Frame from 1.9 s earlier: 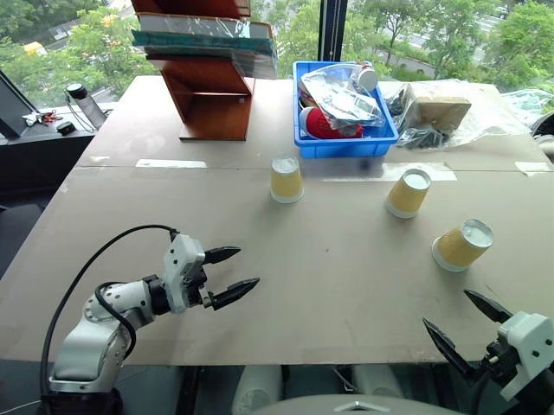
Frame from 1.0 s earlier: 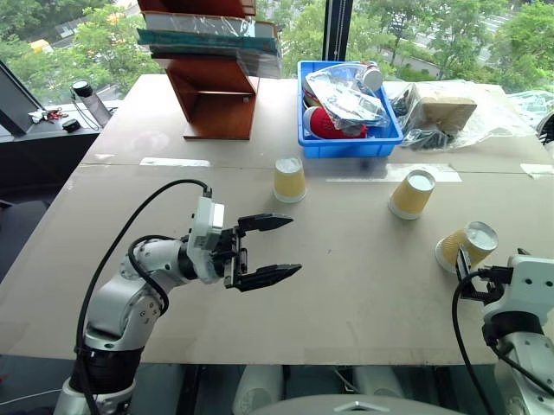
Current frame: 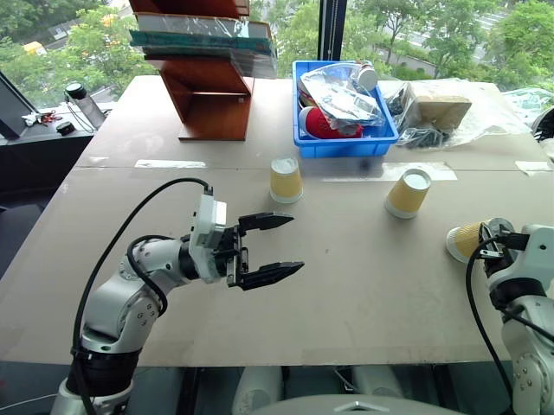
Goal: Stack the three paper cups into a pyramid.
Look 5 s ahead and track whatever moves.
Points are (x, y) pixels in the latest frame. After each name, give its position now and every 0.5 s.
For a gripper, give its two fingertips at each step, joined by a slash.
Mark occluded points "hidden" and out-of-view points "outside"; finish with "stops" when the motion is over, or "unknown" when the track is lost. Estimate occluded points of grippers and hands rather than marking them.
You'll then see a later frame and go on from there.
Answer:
yellow paper cup: (478, 241) (473, 235) (475, 235) (480, 236) (367, 224) (306, 230) (304, 238) (306, 236) stops
left gripper: (294, 218)/(305, 263) (294, 218)/(304, 262) (295, 217)/(306, 262) (292, 220)/(304, 265) (258, 222)/(272, 260) (226, 236)/(239, 272) (214, 238)/(224, 278) (221, 225)/(230, 265) (232, 208)/(244, 243) (243, 199)/(255, 234) (245, 198)/(255, 236)
right gripper: (481, 223)/(502, 224) (464, 226)/(514, 225) (463, 224)/(508, 226) (469, 223)/(502, 225) (355, 221)/(379, 205) (294, 235)/(310, 206) (294, 249)/(306, 213) (312, 219)/(331, 179) (350, 194)/(380, 159) (380, 191)/(410, 166) (399, 191)/(423, 178)

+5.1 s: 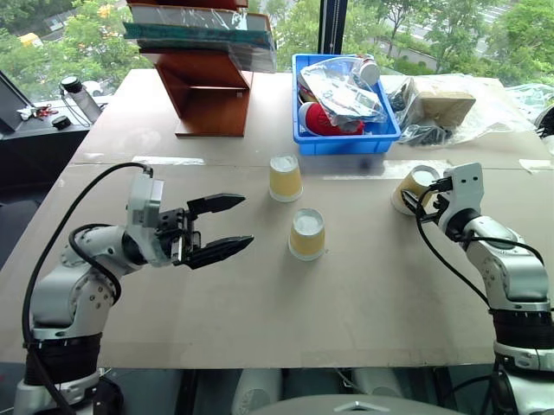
yellow paper cup: (415, 190) (403, 187) (351, 243) stops
yellow paper cup: (286, 180) (286, 180) (286, 180) (286, 180) (286, 180) (286, 180) (289, 179) (301, 181) (318, 189) (336, 196) (340, 204)
left gripper: (246, 198)/(255, 237) (255, 192)/(266, 231) (251, 195)/(262, 232) (255, 191)/(267, 227) (259, 182)/(274, 216) (262, 174)/(282, 199) (270, 177)/(290, 198) (291, 175)/(310, 194) (310, 183)/(325, 204) (330, 192)/(340, 214) (337, 191)/(345, 225)
right gripper: (403, 191)/(426, 180) (391, 188)/(419, 177) (343, 249)/(364, 227) (337, 253)/(359, 225) (339, 263)/(362, 220) (370, 268)/(392, 217) (390, 277)/(418, 224) (395, 282)/(426, 228) (394, 284)/(425, 232) (394, 285)/(425, 236) (399, 289)/(432, 240)

